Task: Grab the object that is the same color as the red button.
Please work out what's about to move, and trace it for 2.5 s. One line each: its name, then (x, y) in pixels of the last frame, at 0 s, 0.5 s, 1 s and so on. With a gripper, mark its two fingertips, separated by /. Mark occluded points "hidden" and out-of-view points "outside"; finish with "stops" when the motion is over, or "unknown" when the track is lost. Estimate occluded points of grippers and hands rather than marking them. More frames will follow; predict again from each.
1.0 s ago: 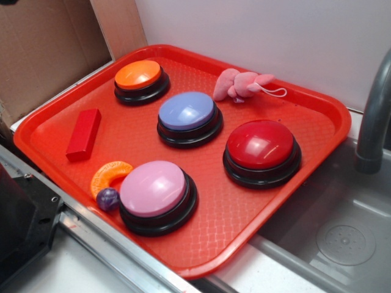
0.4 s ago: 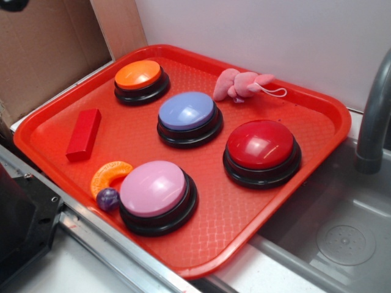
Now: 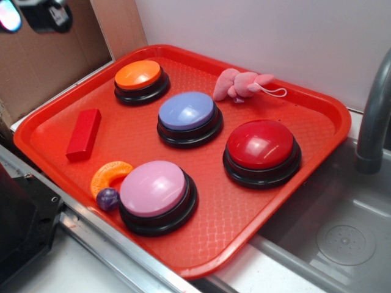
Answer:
red rectangular block: (84, 135) (84, 135) (84, 135) (85, 134) (80, 125) (71, 96)
robot's right gripper: (17, 30)/(60, 28) (48, 81)/(92, 76) (69, 122)/(110, 114) (79, 127)/(117, 118) (79, 130)/(108, 124) (78, 89)/(108, 87)

